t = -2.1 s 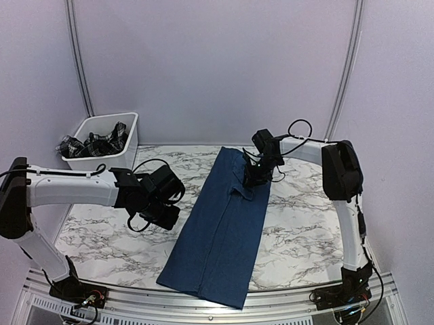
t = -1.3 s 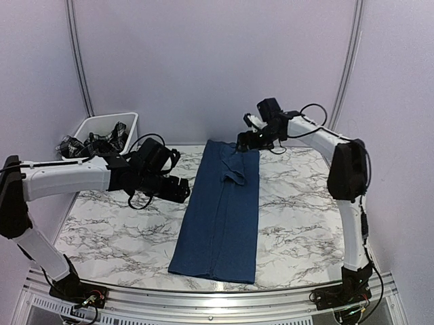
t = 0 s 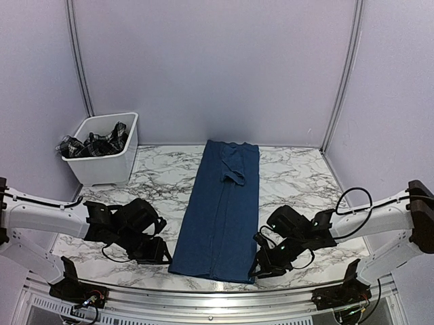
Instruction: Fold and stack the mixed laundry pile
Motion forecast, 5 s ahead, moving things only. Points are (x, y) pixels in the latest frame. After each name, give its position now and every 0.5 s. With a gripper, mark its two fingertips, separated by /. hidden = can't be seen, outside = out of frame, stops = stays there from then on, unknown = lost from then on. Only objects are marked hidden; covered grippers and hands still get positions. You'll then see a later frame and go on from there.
blue t-shirt: (220, 215) (220, 215) (222, 217) (224, 214) (225, 204) (225, 198) (226, 193) (227, 190) stops
robot's left gripper: (162, 263)/(172, 263) (167, 268)/(175, 269) (175, 273)/(175, 273) (187, 262)/(187, 262) (193, 215)/(193, 215) (198, 183)/(198, 183) (201, 181)/(201, 181) (184, 183)/(197, 179) (201, 220)/(209, 218) (183, 222)/(189, 219) (178, 226)/(186, 223)
robot's right gripper: (249, 275)/(257, 276) (244, 280)/(250, 281) (247, 283)/(247, 283) (246, 271)/(246, 271) (252, 230)/(252, 230) (254, 196)/(254, 196) (255, 193)/(255, 193) (255, 178)/(265, 182) (231, 221)/(239, 226) (249, 225)/(255, 230) (260, 228)/(268, 232)

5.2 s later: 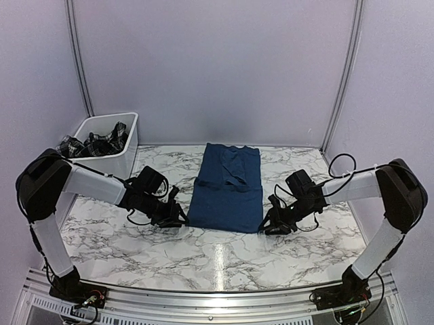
blue t-shirt: (227, 190) (227, 190) (225, 206) (227, 200) (226, 198) (224, 209) (223, 210) (222, 205) stops
robot's left gripper: (181, 225)/(188, 223) (190, 225)/(190, 225) (184, 246)/(184, 246) (195, 205)/(195, 205) (200, 193)/(200, 193) (190, 224)/(190, 224) (185, 197)/(185, 197) (186, 174)/(186, 174) (188, 175)/(191, 173) (187, 170)/(197, 167) (203, 181)/(209, 178)
robot's right gripper: (260, 229)/(267, 232) (258, 228)/(258, 228) (266, 247)/(266, 247) (261, 203)/(261, 203) (254, 194)/(254, 194) (258, 221)/(258, 221) (262, 200)/(262, 200) (256, 172)/(256, 172) (256, 174)/(260, 177) (245, 166)/(250, 170) (240, 178)/(242, 182)

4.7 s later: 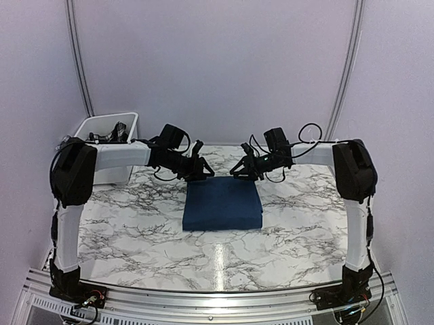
blue t-shirt: (222, 204) (223, 202) (223, 201) (223, 202) (223, 202) (223, 202) (223, 203) (224, 204) (244, 205) (284, 192) (313, 176)
robot's left gripper: (205, 178)/(213, 175) (197, 179)/(204, 174) (205, 182)/(215, 179) (200, 218)/(209, 214) (225, 188)/(236, 198) (251, 220)/(256, 232) (257, 226)/(257, 226) (257, 218)/(257, 218) (251, 213)/(257, 220) (220, 184)/(239, 195) (201, 190)/(221, 202)
robot's right gripper: (232, 172)/(236, 176) (244, 173)/(246, 177) (228, 180)/(231, 186) (240, 214)/(243, 220) (271, 187)/(274, 194) (277, 193)/(281, 200) (268, 200)/(279, 216) (249, 199)/(258, 216) (248, 207)/(249, 208) (302, 185)/(302, 185) (311, 151)/(311, 151)

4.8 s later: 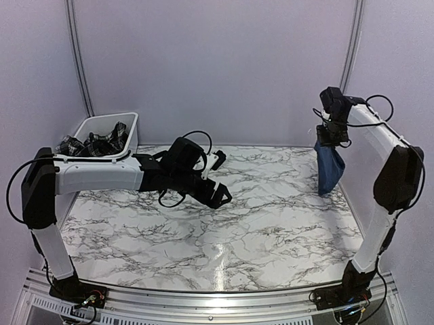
blue t-shirt: (330, 167) (280, 193) (268, 198) (271, 197) (300, 185) (312, 180) (312, 180) (311, 177) (310, 172) (308, 167) (307, 165)
robot's left gripper: (210, 188)/(230, 199) (186, 192)/(208, 202) (179, 192)/(200, 201) (176, 190)/(198, 198) (176, 187)/(199, 196) (177, 186)/(199, 195) (176, 188)/(198, 196) (172, 185)/(195, 193) (126, 125)/(151, 121) (93, 142)/(115, 137) (102, 160)/(114, 158)
robot's right gripper: (327, 146)/(327, 146) (256, 199)/(257, 198) (226, 176)/(243, 172) (251, 195)/(268, 188) (278, 184)/(296, 184) (294, 162)/(313, 165) (304, 206)/(325, 208) (299, 189)/(319, 188) (300, 180)/(320, 177) (291, 164)/(312, 162) (289, 170)/(309, 170)

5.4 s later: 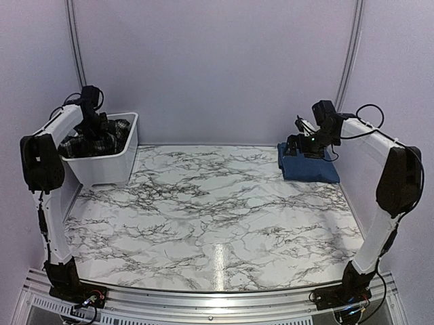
black and white plaid garment: (97, 141) (99, 104) (202, 95) (204, 155) (206, 213) (208, 218) stops
robot's left gripper: (99, 131)/(100, 131) (100, 59)/(102, 58) (144, 58)/(155, 52) (131, 150)/(154, 145) (141, 184)/(165, 183) (165, 168)/(184, 167) (182, 176)/(195, 175) (194, 175)/(202, 173) (205, 168)/(205, 168) (189, 167)/(199, 165) (199, 178)/(202, 178)
robot's right gripper: (284, 154)/(304, 156) (280, 151)/(299, 157) (282, 150)/(300, 157) (279, 165)/(297, 169) (235, 184)/(250, 183) (236, 223)/(248, 222) (253, 204)/(266, 203) (259, 185)/(273, 184) (251, 180)/(265, 177) (249, 175)/(262, 172) (249, 176)/(263, 173)

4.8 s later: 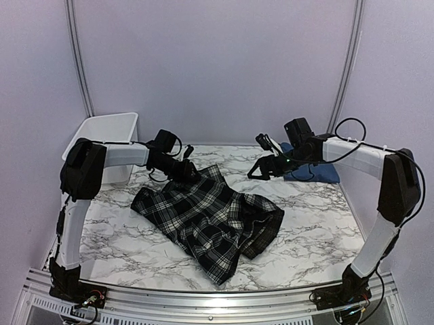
black and white plaid garment: (209, 219) (213, 214) (219, 215) (229, 225) (237, 231) (245, 230) (253, 228) (256, 224) (259, 221) (263, 217) (266, 213)
robot's left gripper: (195, 180)/(200, 179) (207, 166)/(207, 166) (218, 158)/(218, 158) (166, 144)/(183, 143) (131, 199)/(152, 198) (137, 210)/(156, 217) (156, 214)/(172, 226) (181, 205)/(185, 210) (174, 160)/(175, 161) (166, 197)/(180, 217) (195, 189)/(206, 206)
robot's right gripper: (249, 176)/(262, 173) (244, 179)/(258, 175) (218, 175)/(225, 167) (239, 183)/(239, 183) (254, 226)/(254, 226) (268, 200)/(268, 200) (273, 191)/(273, 191) (273, 191)/(273, 191) (279, 169)/(279, 169) (280, 169)/(280, 169) (280, 175)/(280, 175)

